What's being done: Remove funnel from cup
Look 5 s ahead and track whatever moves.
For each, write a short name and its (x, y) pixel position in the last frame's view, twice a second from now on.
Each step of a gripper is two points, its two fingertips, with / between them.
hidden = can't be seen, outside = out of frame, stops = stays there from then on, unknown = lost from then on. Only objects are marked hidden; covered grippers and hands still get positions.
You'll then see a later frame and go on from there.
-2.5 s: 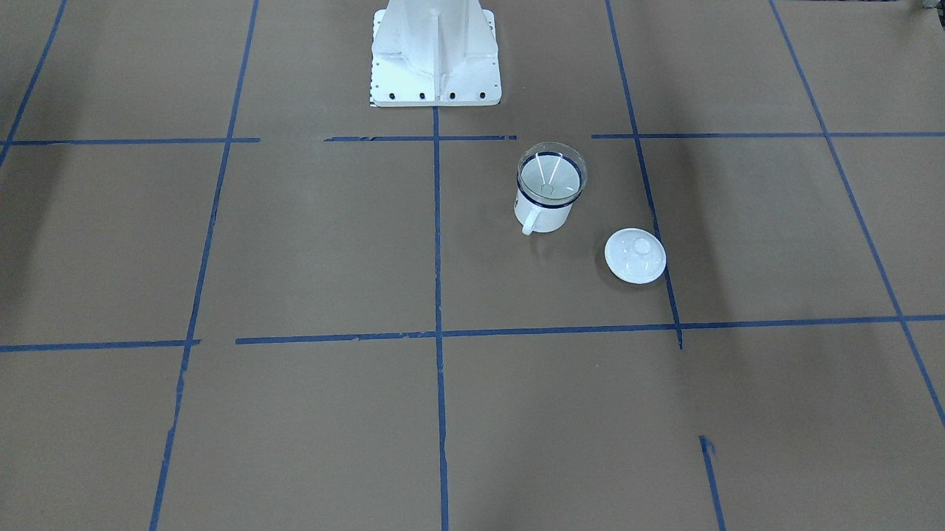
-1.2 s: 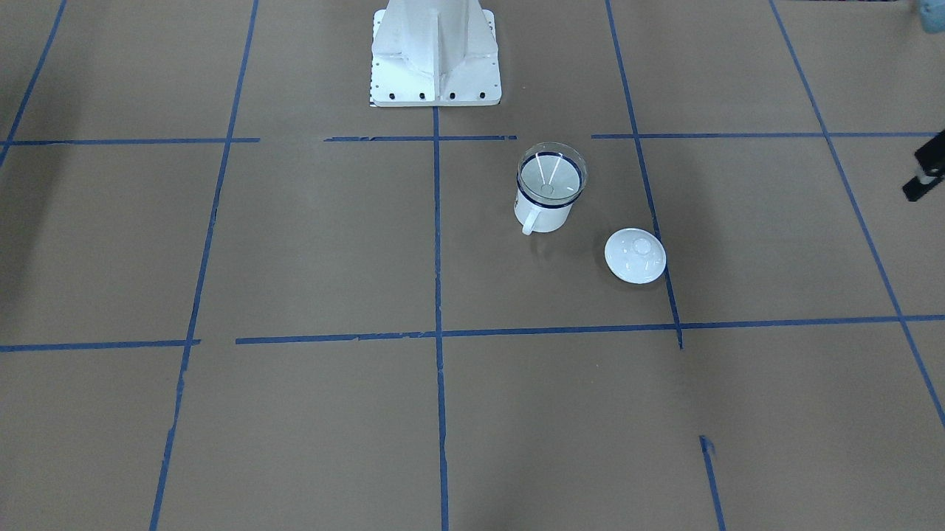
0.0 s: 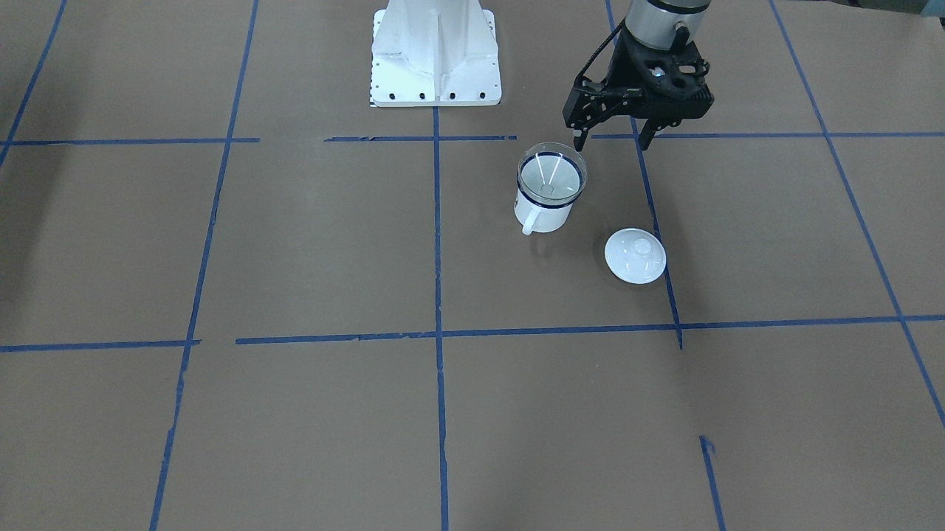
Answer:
clear plastic funnel: (551, 177) (551, 177) (551, 177) (552, 178) (554, 178) (561, 171) (568, 173) (583, 217) (598, 261) (612, 305) (617, 353)
robot's left gripper: (638, 148)/(579, 148) (592, 152)/(535, 154) (561, 162)/(509, 164) (550, 180)/(507, 181) (535, 185)/(520, 185) (525, 179)/(523, 179) (540, 159)/(537, 159) (582, 165)/(579, 165) (576, 219)/(573, 219) (591, 308)/(589, 308) (610, 354)/(609, 355)

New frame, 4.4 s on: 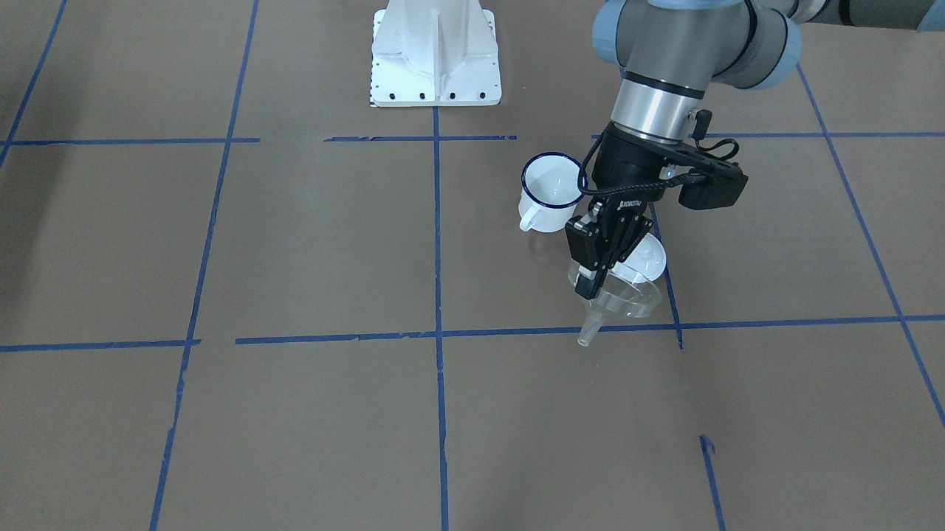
clear plastic funnel: (611, 298) (617, 347) (618, 361) (619, 367) (619, 372) stops
robot's left gripper: (587, 295)/(585, 295) (609, 351)/(608, 352) (614, 362)/(613, 363) (617, 370)/(617, 371) (616, 377)/(616, 378) (619, 381)/(619, 382) (621, 375)/(617, 385) (621, 363)/(609, 379) (627, 326)/(604, 339) (646, 264)/(606, 275) (667, 243)/(614, 245)

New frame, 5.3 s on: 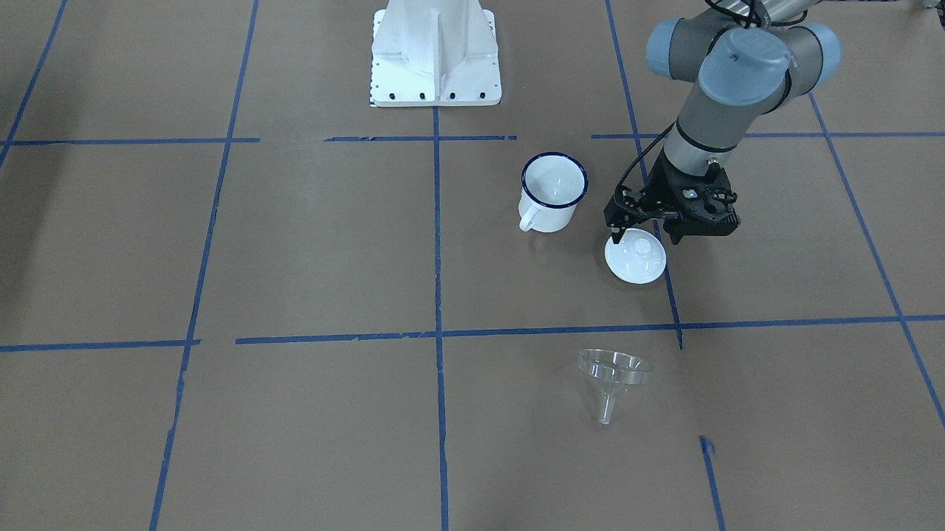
white round lid: (635, 255) (635, 255) (635, 255) (635, 255) (635, 255) (635, 255) (633, 255) (639, 240) (649, 215) (626, 196) (587, 178)
robot's left gripper: (670, 241)/(617, 240) (675, 250)/(623, 250) (676, 253)/(627, 254) (667, 254)/(630, 255) (658, 248)/(624, 248) (656, 248)/(624, 248) (651, 248)/(627, 248) (647, 245)/(628, 245) (662, 212)/(642, 212) (657, 164)/(636, 166) (591, 141)/(572, 145)

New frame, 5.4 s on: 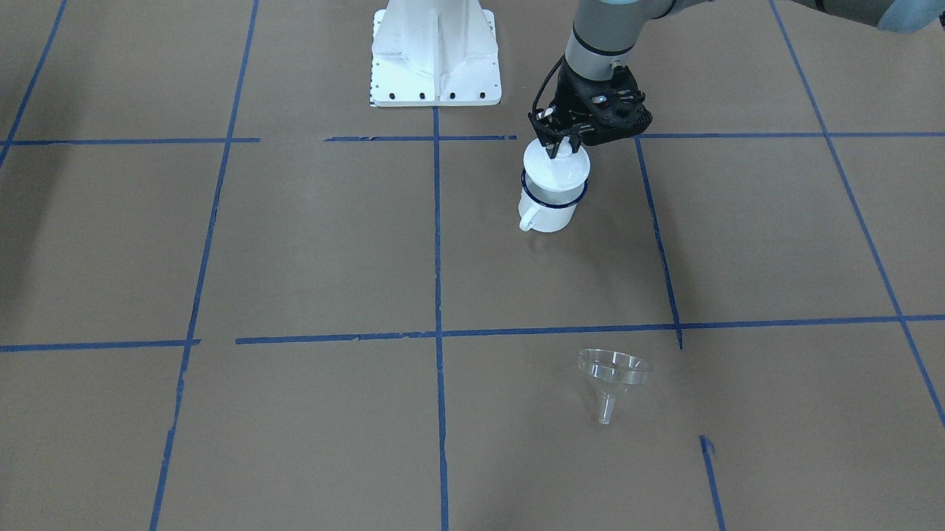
robot's left gripper: (572, 150)/(553, 155) (572, 159)/(553, 164) (571, 163)/(552, 168) (572, 164)/(553, 168) (572, 164)/(553, 169) (582, 159)/(540, 169) (581, 155)/(531, 166) (568, 165)/(518, 174) (559, 179)/(509, 186) (560, 188)/(510, 196) (559, 189)/(510, 197)

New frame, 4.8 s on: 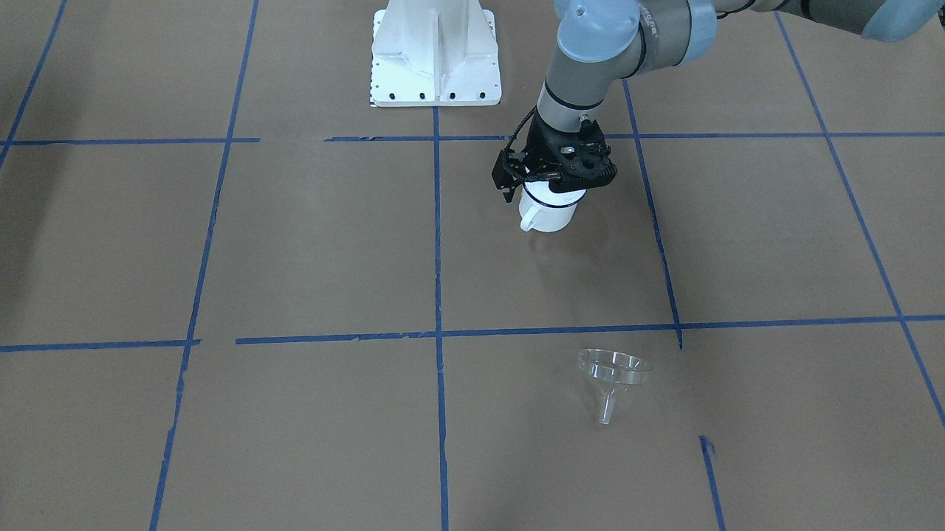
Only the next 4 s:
robot's left gripper: (559, 190)/(510, 197) (563, 190)/(512, 198) (618, 216)/(560, 217) (753, 248)/(686, 242) outside/(902, 278) outside outside outside outside

